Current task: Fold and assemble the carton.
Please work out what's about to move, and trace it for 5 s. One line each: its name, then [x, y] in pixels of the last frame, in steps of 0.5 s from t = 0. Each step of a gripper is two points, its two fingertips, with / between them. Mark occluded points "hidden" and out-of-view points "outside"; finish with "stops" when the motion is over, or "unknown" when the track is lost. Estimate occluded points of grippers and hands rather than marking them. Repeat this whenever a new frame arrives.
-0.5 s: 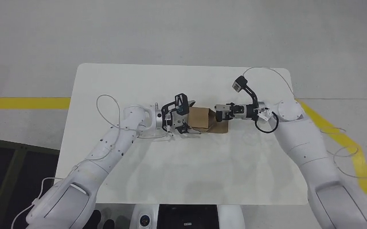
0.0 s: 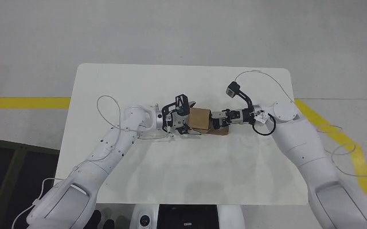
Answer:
robot's right gripper: [212, 115]/[211, 123] [211, 112]/[205, 122] [205, 113]/[200, 123] [212, 109]/[206, 120] [234, 108]/[229, 117] [232, 116]/[229, 126] [229, 115]/[223, 126] [233, 113]/[222, 125] [229, 115]/[221, 127] [225, 113]/[217, 125] [219, 114]/[211, 125]

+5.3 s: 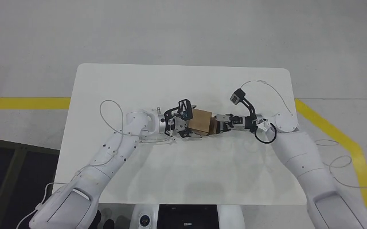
robot's left gripper: [194, 106]/[201, 138] [193, 106]/[200, 137] [193, 106]/[200, 138] [193, 106]/[200, 138] [193, 107]/[200, 138] [194, 107]/[200, 139] [194, 107]/[200, 138] [195, 107]/[201, 139] [187, 104]/[195, 135] [163, 88]/[177, 123] [135, 63]/[158, 92]
robot's right gripper: [217, 117]/[211, 126] [212, 121]/[210, 126] [211, 124]/[211, 127] [212, 125]/[212, 126] [209, 125]/[209, 126] [210, 122]/[211, 124] [216, 124]/[216, 124] [209, 125]/[209, 126] [215, 121]/[215, 121] [234, 101]/[233, 101] [260, 89]/[261, 80]

